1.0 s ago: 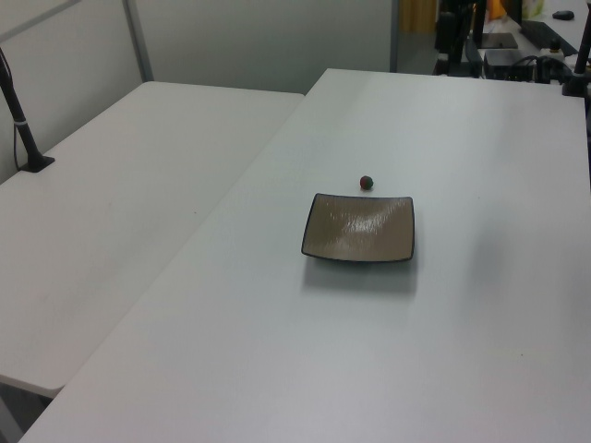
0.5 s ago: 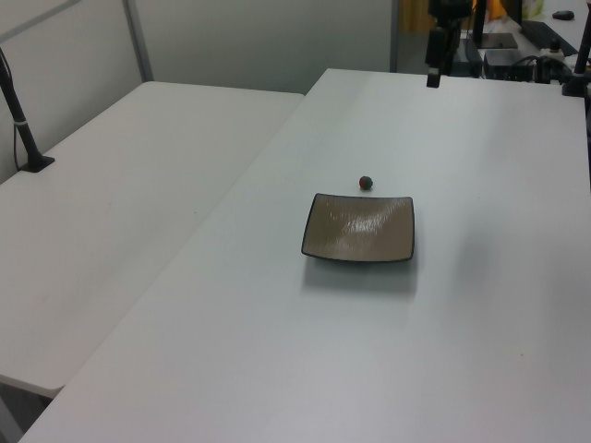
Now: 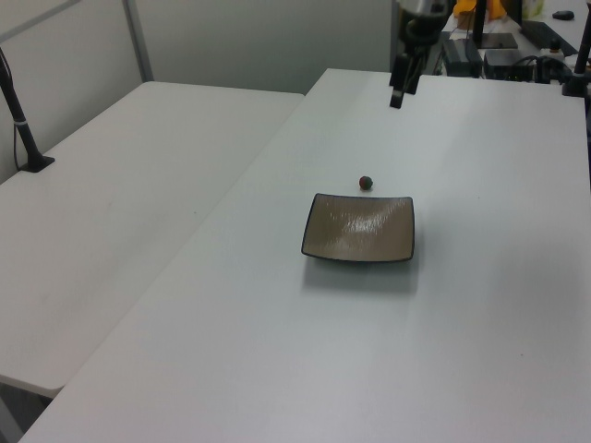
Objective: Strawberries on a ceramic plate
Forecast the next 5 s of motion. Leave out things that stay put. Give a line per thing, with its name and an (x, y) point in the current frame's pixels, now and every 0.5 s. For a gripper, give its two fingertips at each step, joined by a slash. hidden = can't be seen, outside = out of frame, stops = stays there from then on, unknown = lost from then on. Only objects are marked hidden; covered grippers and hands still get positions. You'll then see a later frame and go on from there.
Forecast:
small red strawberry: (366, 183) (366, 183) (366, 183) (366, 183) (366, 183) (369, 181) (373, 170) (401, 139) (406, 154) (382, 185) (362, 216)
gripper: (409, 95)/(396, 108) (390, 118)/(375, 132) (381, 144)/(365, 159) (376, 163)/(360, 179) (377, 175)/(363, 194) (370, 183)/(365, 190) (371, 176)/(366, 182) (400, 142)/(398, 148) (405, 160)/(405, 167) (379, 187)/(378, 195) (359, 220)/(357, 227)

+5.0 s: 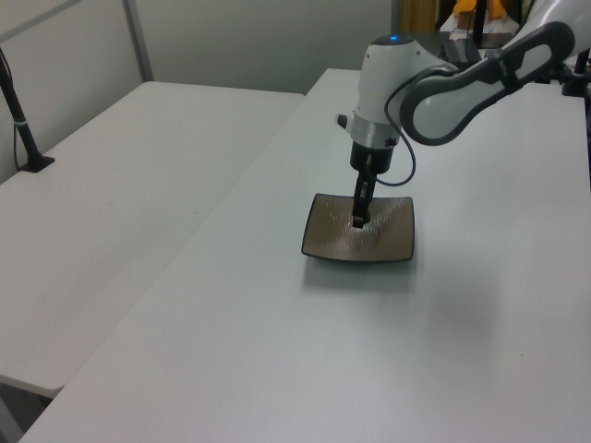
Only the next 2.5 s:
small red strawberry: (362, 217) (364, 230) stops
gripper: (359, 220)/(357, 228) (361, 230)/(358, 240) (363, 206)/(357, 227) (402, 139)/(397, 158) (457, 53)/(450, 67) (444, 59)/(436, 71)

